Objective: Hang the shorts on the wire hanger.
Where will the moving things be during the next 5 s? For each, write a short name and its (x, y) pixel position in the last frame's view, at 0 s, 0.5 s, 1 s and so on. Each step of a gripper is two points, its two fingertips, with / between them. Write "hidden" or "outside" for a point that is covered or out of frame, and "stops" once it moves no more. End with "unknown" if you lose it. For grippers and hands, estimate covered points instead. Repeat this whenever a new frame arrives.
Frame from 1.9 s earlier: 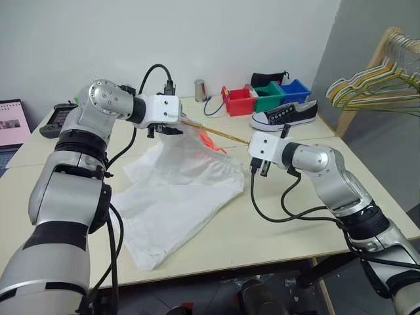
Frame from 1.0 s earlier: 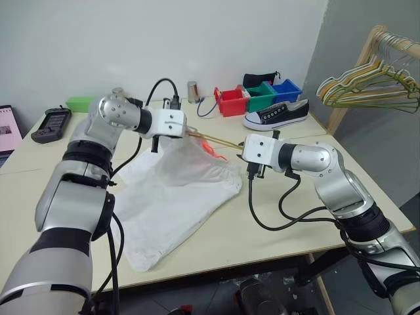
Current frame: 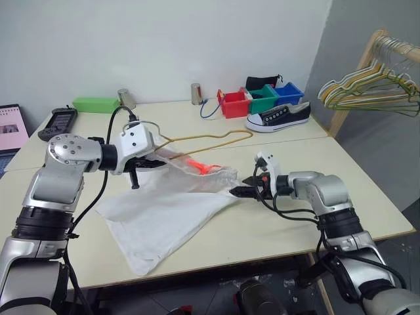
white shorts with orange drawstring: (164, 203) (169, 203) (172, 203) (175, 204) (178, 206) (181, 206) (186, 202) (218, 189) (227, 184) stops
yellow wire hanger: (179, 145) (178, 144) (176, 154) (173, 166) (173, 169) (177, 169) (181, 167) (201, 161) (206, 165) stops
left gripper: (166, 163)/(165, 161) (165, 163)/(164, 161) (163, 171)/(162, 168) (160, 181)/(159, 177) (159, 183)/(158, 180) (161, 185)/(159, 182) (162, 182)/(161, 179) (185, 173)/(184, 169) (191, 176)/(190, 172) stops
right gripper: (229, 191)/(241, 181) (224, 179)/(226, 177) (231, 176)/(233, 174) (239, 174)/(241, 172) (241, 172)/(243, 169) (238, 166)/(243, 159) (230, 158)/(236, 149) (221, 158)/(224, 151) (228, 164)/(232, 142) (241, 169)/(244, 141) (248, 174)/(250, 154)

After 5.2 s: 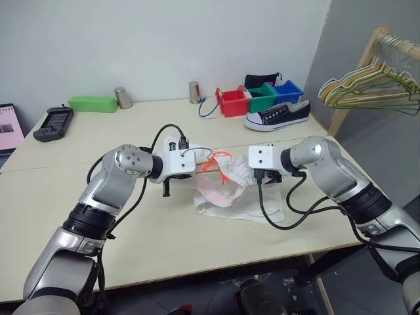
white shorts with orange drawstring: (230, 183) (230, 182) (230, 182) (232, 182) (249, 177) (299, 168) (359, 159) (383, 155) (387, 156) (384, 158) (379, 159)
yellow wire hanger: (209, 165) (211, 164) (213, 162) (220, 160) (257, 152) (334, 139) (400, 122) (416, 108) stops
left gripper: (192, 176)/(191, 172) (191, 173)/(190, 169) (192, 171)/(190, 159) (189, 164)/(183, 139) (209, 153)/(197, 124) (267, 148)/(250, 120) (316, 146)/(297, 114) (324, 146)/(304, 113) (324, 144)/(304, 112) (322, 143)/(303, 111) (312, 145)/(294, 114)
right gripper: (251, 177)/(253, 160) (251, 171)/(252, 165) (252, 170)/(254, 167) (258, 171)/(259, 167) (285, 173)/(287, 170) (343, 171)/(345, 169) (395, 155)/(397, 153) (406, 137)/(409, 135) (404, 140)/(407, 138) (396, 135)/(412, 134) (378, 131)/(411, 127)

